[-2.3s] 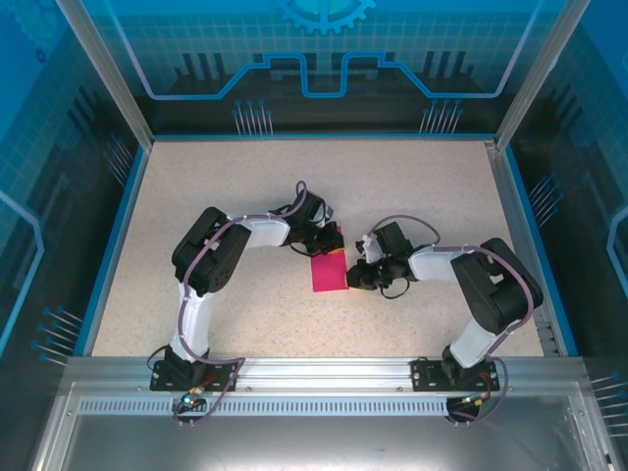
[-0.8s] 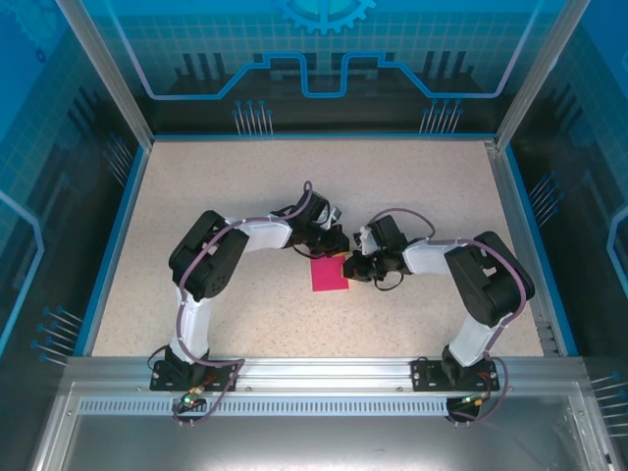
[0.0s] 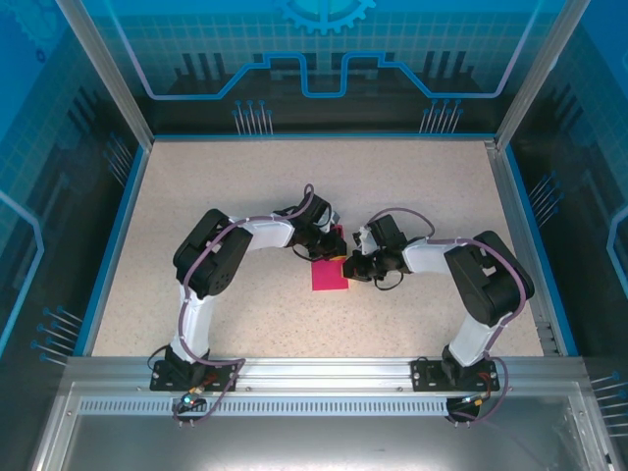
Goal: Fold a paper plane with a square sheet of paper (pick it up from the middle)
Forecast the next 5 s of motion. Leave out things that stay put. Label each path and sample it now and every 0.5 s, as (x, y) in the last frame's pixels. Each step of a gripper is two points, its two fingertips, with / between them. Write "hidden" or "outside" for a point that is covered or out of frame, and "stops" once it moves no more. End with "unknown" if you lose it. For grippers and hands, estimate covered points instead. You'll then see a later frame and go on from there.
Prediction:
robot's left gripper: (345, 256)/(346, 256) (345, 252)/(346, 251) (340, 237)/(341, 236) (338, 226)/(340, 226) (344, 234)/(346, 234) (348, 247)/(349, 247) (346, 247)/(347, 246) (348, 240)/(349, 240) (337, 221)/(338, 221) (319, 210)/(327, 206) (281, 250)/(297, 239)
robot's right gripper: (343, 275)/(344, 275) (344, 276)/(344, 276) (344, 276)/(344, 276) (344, 276)/(345, 276) (344, 276)/(344, 276) (344, 276)/(344, 276) (344, 276)/(344, 276) (344, 277)/(345, 277) (344, 277)/(345, 277) (345, 274)/(350, 275) (330, 261)/(335, 261)

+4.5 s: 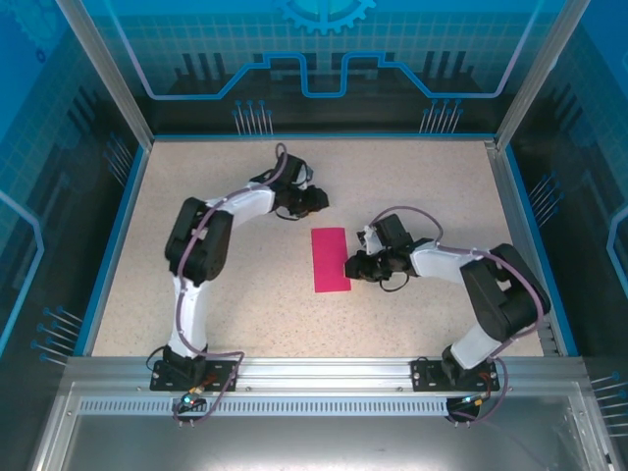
robot's left gripper: (318, 209)/(326, 206) (281, 251)/(297, 240) (279, 266)/(295, 253) (293, 275)/(311, 262) (307, 283)/(326, 271) (313, 271)/(332, 259) (311, 266)/(331, 256) (311, 266)/(331, 256) (312, 265)/(332, 256) (315, 276)/(331, 266) (310, 278)/(328, 267)
robot's right gripper: (345, 274)/(350, 274) (329, 261)/(335, 261) (325, 254)/(332, 254) (330, 240)/(338, 241) stops

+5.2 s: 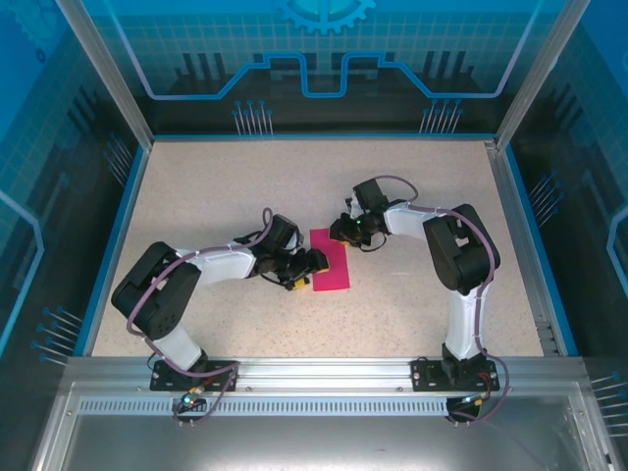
robot's left gripper: (308, 282)/(326, 270) (310, 285)/(329, 274) (315, 284)/(331, 274) (322, 276)/(334, 268) (330, 265)/(343, 256) (326, 273)/(337, 265) (333, 265)/(341, 259) (331, 265)/(336, 262) stops
robot's right gripper: (332, 239)/(338, 241) (332, 239)/(338, 241) (332, 239)/(338, 241) (332, 238)/(338, 241) (332, 238)/(338, 241) (332, 238)/(338, 241) (332, 238)/(338, 241) (344, 231)/(351, 234) (337, 254)/(343, 255) stops

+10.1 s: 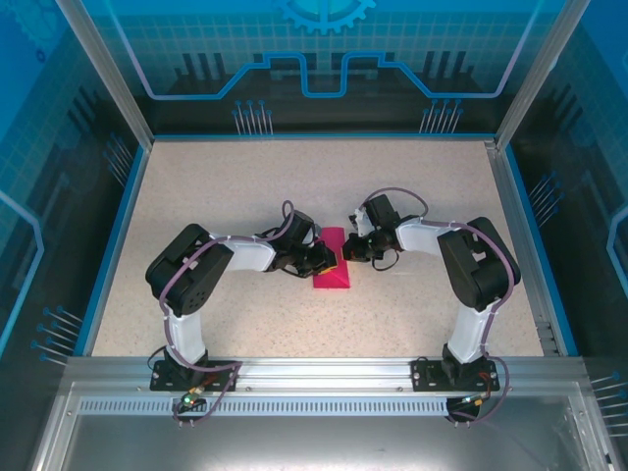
robot's right gripper: (344, 257)/(344, 257) (344, 257)/(344, 257) (344, 257)/(344, 257) (346, 251)/(352, 252) (339, 273)/(340, 273) (341, 281)/(342, 281) stops

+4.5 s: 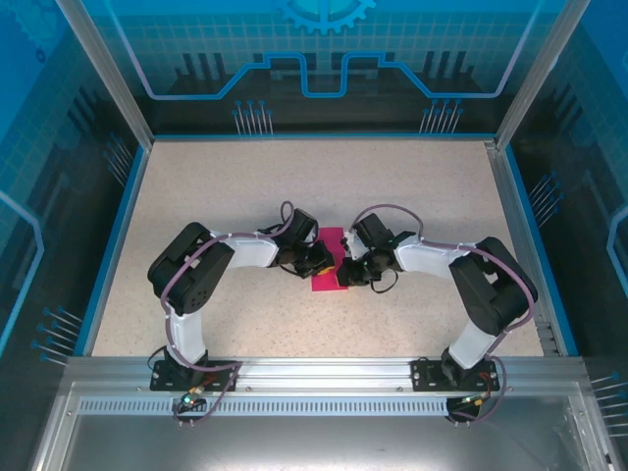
robot's left gripper: (330, 269)/(333, 267) (330, 269)/(333, 267) (330, 269)/(333, 267) (330, 268)/(333, 267) (335, 270)/(337, 268) (335, 274)/(337, 273) (323, 263)/(326, 261) (307, 246)/(310, 245) (323, 255)/(325, 254) (324, 258)/(326, 257) (322, 261)/(324, 260)
robot's right gripper: (339, 283)/(341, 282) (341, 285)/(343, 285) (340, 282)/(342, 282) (341, 283)/(343, 283) (342, 283)/(343, 283) (342, 283)/(343, 283) (343, 283)/(343, 283) (343, 283)/(344, 283) (339, 276)/(340, 276) (329, 267)/(330, 267) (333, 270)/(334, 270)

